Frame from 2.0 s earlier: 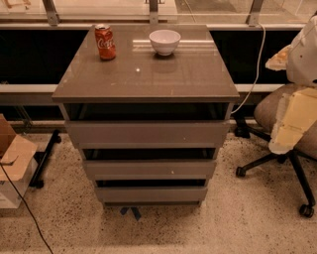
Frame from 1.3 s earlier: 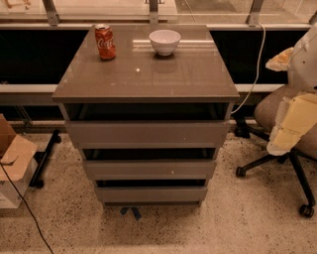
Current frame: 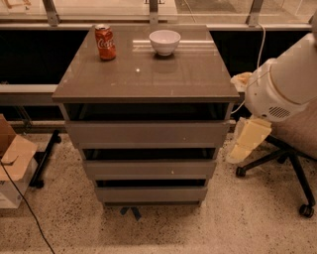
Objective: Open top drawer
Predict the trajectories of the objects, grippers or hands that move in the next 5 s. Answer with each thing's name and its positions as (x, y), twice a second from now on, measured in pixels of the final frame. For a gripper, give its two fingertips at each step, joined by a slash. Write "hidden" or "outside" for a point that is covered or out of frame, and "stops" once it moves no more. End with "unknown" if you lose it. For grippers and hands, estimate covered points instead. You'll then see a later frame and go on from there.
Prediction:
robot gripper: (232, 80)/(232, 160) (220, 88)/(218, 162) (210, 98)/(206, 164) (204, 106)/(200, 164) (198, 109)/(192, 157) (197, 109)/(191, 157) (196, 109)/(189, 156) (195, 114)/(187, 155) (195, 119)/(189, 145) (195, 123)/(192, 138) (194, 127)/(193, 138)

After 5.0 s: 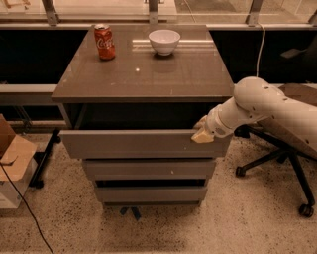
gray drawer: (147, 130) (147, 130) (147, 129) (147, 129) (147, 131) (147, 133) (148, 135) (147, 138) (147, 140) stops
robot gripper: (194, 127)/(193, 138) (193, 126)/(191, 151) (192, 125)/(190, 155) (191, 125)/(189, 156) (191, 128)/(190, 155) (190, 134)/(191, 151) (193, 137)/(194, 152) (205, 140)/(200, 173) (217, 143)/(207, 194) (221, 170)/(212, 218) (219, 171)/(211, 220)

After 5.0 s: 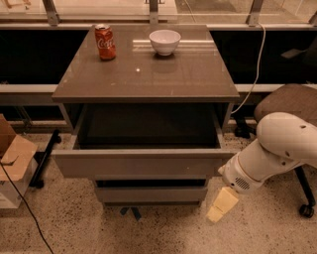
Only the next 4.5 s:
gray drawer: (146, 141) (146, 141) (146, 141) (146, 141) (146, 141) (146, 141) (148, 142) (146, 147) (147, 151) (146, 154)
robot gripper: (219, 171)/(211, 220) (223, 174)/(213, 231) (221, 161)/(213, 222) (212, 145)/(207, 204) (202, 138)/(200, 192) (196, 139)/(196, 184) (195, 149)/(195, 178) (198, 157)/(197, 178) (202, 163)/(201, 182) (204, 165)/(204, 195)

